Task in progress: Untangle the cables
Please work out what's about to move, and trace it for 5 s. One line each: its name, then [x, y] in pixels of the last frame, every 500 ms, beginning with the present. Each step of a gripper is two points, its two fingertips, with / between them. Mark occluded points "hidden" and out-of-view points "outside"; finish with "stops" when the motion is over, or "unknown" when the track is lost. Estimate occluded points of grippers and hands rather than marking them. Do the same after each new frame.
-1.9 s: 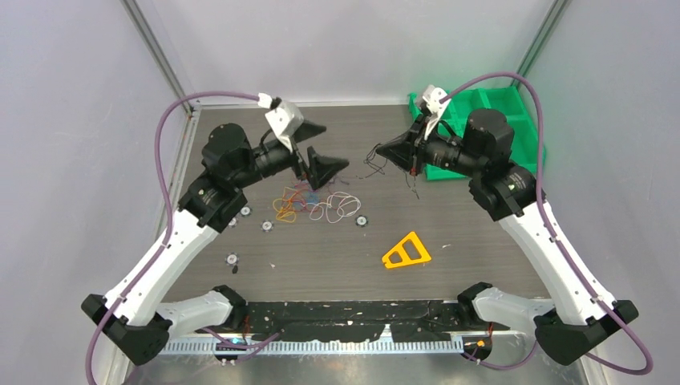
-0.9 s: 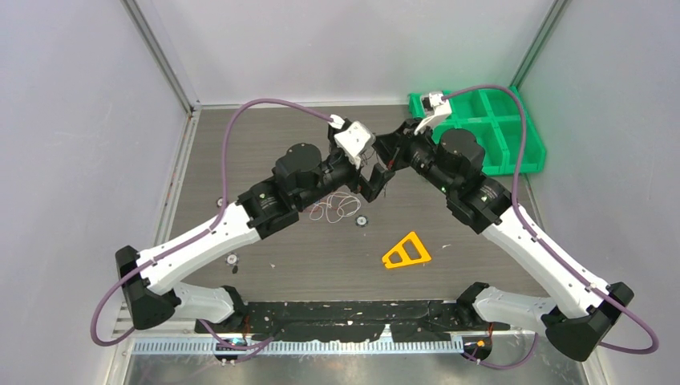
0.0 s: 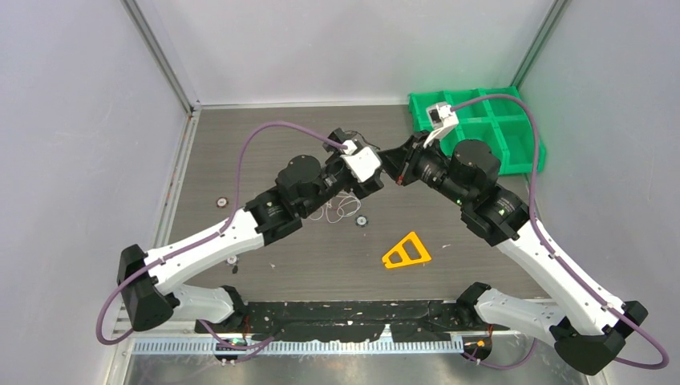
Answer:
black cable: [371, 157] [372, 160] [376, 168] [376, 170] hidden hidden hidden hidden [361, 179] [439, 115] [508, 81]
robot's left gripper: [357, 134]/[381, 166] [361, 140]/[382, 177] [346, 150]/[369, 188] [371, 144]/[391, 183] [379, 152]/[389, 171] [378, 168]/[380, 175] [377, 168]/[380, 178] [371, 166]/[372, 169] [367, 170]/[367, 171] [341, 150]/[359, 180] [318, 159]/[340, 188]
robot's right gripper: [374, 155]/[375, 155] [374, 159]/[374, 158] [377, 153]/[378, 153] [369, 161]/[369, 161] [367, 158]/[368, 158] [371, 170]/[372, 170] [370, 172]/[371, 171] [374, 165]/[374, 164] [380, 172]/[380, 172] [450, 109]/[451, 109] [519, 68]/[520, 68]

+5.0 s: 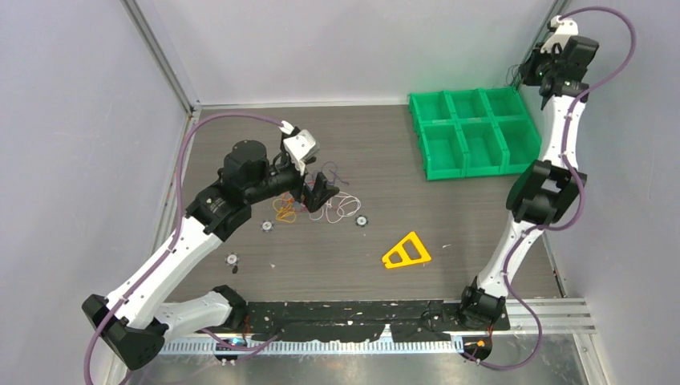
black cable: [514, 78] [504, 99] [502, 103] [502, 103] [502, 103] [502, 103] [502, 103] [502, 103] hidden hidden [502, 103]
purple cable: [327, 178] [327, 178] [327, 178] [327, 178] [327, 178] [326, 171] [320, 143] [320, 123] [338, 87] [384, 81] [427, 72]
red cable: [306, 192] [306, 192] [306, 192] [306, 192] [306, 192] [308, 193] [317, 194] [316, 196] [313, 202] [321, 202] [336, 200]
blue cable: [308, 199] [308, 199] [308, 199] [308, 199] [308, 199] [310, 198] [318, 194] [318, 192] [315, 199] [328, 192] [349, 180]
robot's left gripper: [317, 159]/[339, 188] [306, 159]/[330, 182] [293, 164]/[318, 183] [279, 171]/[297, 176] [281, 165]/[299, 168] [279, 162]/[298, 165] [289, 142]/[309, 159] [322, 141]/[335, 158] [323, 173]/[325, 175] [306, 173]/[319, 186] [298, 188]/[305, 194]
robot's right gripper: [518, 69]/[519, 69] [502, 81]/[511, 81] [473, 87]/[500, 78] [350, 174]/[363, 161] [327, 173]/[341, 163] [328, 160]/[328, 159] [322, 116]/[322, 116] [315, 104]/[316, 103] [347, 41]/[347, 41] [405, 28]/[406, 28] outside

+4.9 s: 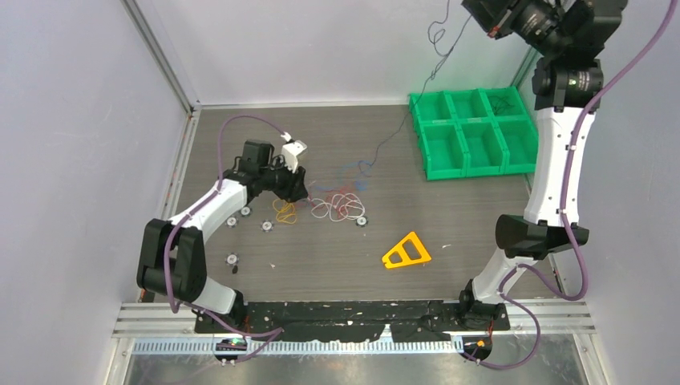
purple cable: [426, 72] [430, 71] [435, 66] [494, 43] [521, 58] [524, 78] [555, 72] [561, 69] [546, 93] [530, 116] [516, 137]
red cable: [334, 201] [354, 190] [354, 190] [340, 184] [335, 182] stops
blue cable: [346, 181] [367, 177] [368, 177] [327, 182] [320, 186] stops
white cable: [339, 206] [358, 199] [358, 199] [356, 194] stops
robot's left gripper: [300, 187]/[307, 193] [315, 167]/[333, 186] [366, 164]/[372, 170] [297, 191]/[298, 191] [288, 166]/[311, 181] [282, 154]/[306, 173] [282, 162]/[306, 179] [281, 162]/[305, 180] stops
robot's right gripper: [464, 1]/[465, 1] [465, 3]/[466, 3] outside outside [538, 32]/[539, 32] [546, 41]/[547, 41] [581, 35]/[583, 35] [604, 17]/[606, 17] [602, 28]/[603, 28] [545, 89]/[546, 89] [515, 126]/[516, 126]

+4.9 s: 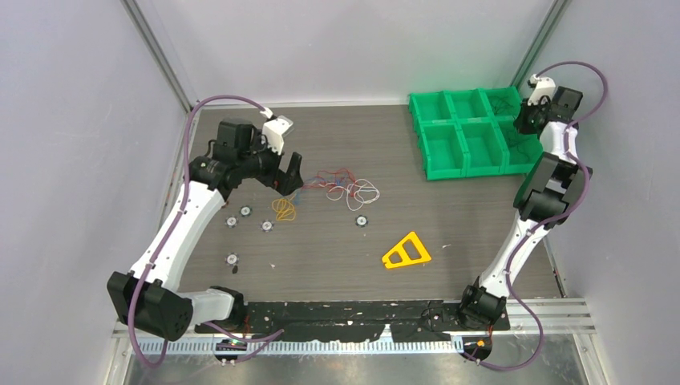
yellow cable: [285, 206] [285, 206] [285, 206] [285, 206] [285, 206] [292, 185] [305, 144] [300, 118] [285, 90] [308, 125] [336, 130]
blue cable: [319, 186] [319, 186] [319, 186] [319, 186] [319, 186] [324, 182] [331, 179] [328, 188] stops
robot's left gripper: [278, 166]/[303, 182] [269, 167]/[295, 183] [268, 172]/[292, 189] [284, 177]/[302, 186] [277, 214]/[290, 218] [288, 178]/[288, 178] [297, 130]/[297, 130] [302, 121]/[302, 121] [286, 88]/[287, 89] [299, 111]/[299, 112] [320, 128]/[320, 128]
robot's right gripper: [515, 124]/[516, 124] [509, 120]/[537, 115] [421, 147]/[441, 129] [371, 174]/[385, 162] [356, 184]/[368, 173] [350, 179]/[359, 172] [331, 146]/[343, 125] [285, 147]/[289, 134] [316, 203]/[322, 188] [332, 150]/[346, 111] [315, 147]/[322, 123]

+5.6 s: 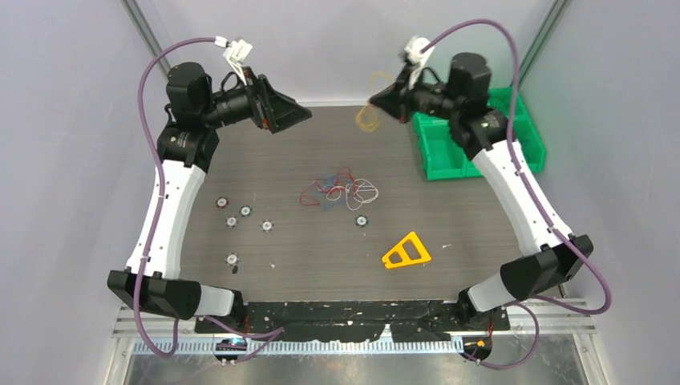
yellow cable: [373, 105] [480, 71] [484, 92] [475, 90] [467, 106] hidden [467, 106] stops
red cable: [328, 188] [328, 188] [328, 188] [328, 188] [328, 188] [328, 188] [326, 186] [308, 172] [300, 149] [273, 102] [273, 106]
blue cable: [329, 189] [329, 189] [329, 189] [329, 189] [329, 189] [329, 189] [330, 189] [332, 184] [337, 180] [343, 180] [345, 179]
white cable: [356, 194] [356, 194] [356, 194] [356, 194] [356, 194] [356, 194] [351, 193] [317, 190] [309, 181] [309, 160] [306, 153]
robot's left gripper: [298, 102]/[312, 111] [291, 100]/[310, 111] [278, 117]/[301, 123] [277, 125]/[300, 131] [275, 143]/[298, 152] [289, 176]/[300, 180] [304, 199]/[311, 202] [290, 175]/[290, 175] [269, 119]/[270, 119] [230, 36]/[231, 36] outside
robot's right gripper: [371, 100]/[371, 100] [484, 55]/[485, 55] [482, 71]/[483, 71] [470, 67]/[477, 67] [482, 54]/[509, 53] [397, 141]/[415, 131] [344, 189]/[356, 179] [344, 190]/[350, 184] [352, 192]/[352, 192] stops

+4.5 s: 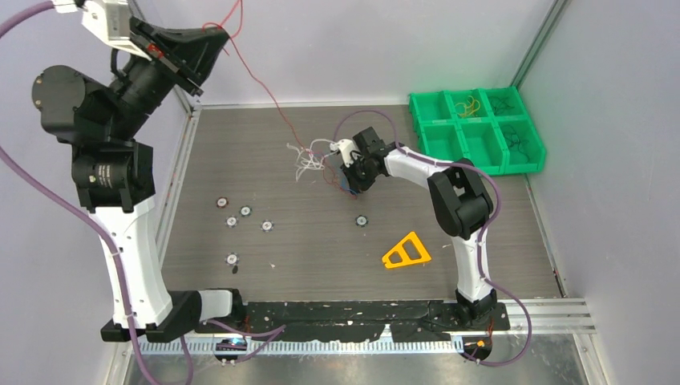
red cable: [271, 98] [273, 107] [277, 153] [275, 153] [286, 171] [284, 190] [284, 190] [284, 192] [286, 197] [291, 196] [296, 196]
blue cable: [343, 180] [345, 179] [346, 179] [339, 184] [328, 203] [327, 208] [325, 204] [324, 175] [365, 117] [440, 103] [508, 94]
white cable: [309, 158] [306, 152] [274, 187] [275, 191] [298, 185] [304, 188] [302, 188] [302, 189] [305, 192] stops
robot's left gripper: [224, 27]/[225, 28] outside [215, 13]/[216, 13] [230, 31]/[230, 31] [238, 100]/[239, 100] [206, 133]/[206, 133] [206, 133]/[207, 133] [211, 140]/[212, 139] [215, 153]/[216, 153] [250, 150]/[251, 150] [261, 151]/[262, 151]
robot's right gripper: [352, 193]/[353, 193] [350, 196]/[351, 195] [338, 173]/[347, 151] [331, 163]/[338, 146] [351, 145]/[353, 143] [329, 192]/[338, 178] [328, 216]/[332, 208] [328, 153]/[329, 152] [379, 51]/[379, 50] [469, 48]/[470, 48] [511, 76]/[512, 76]

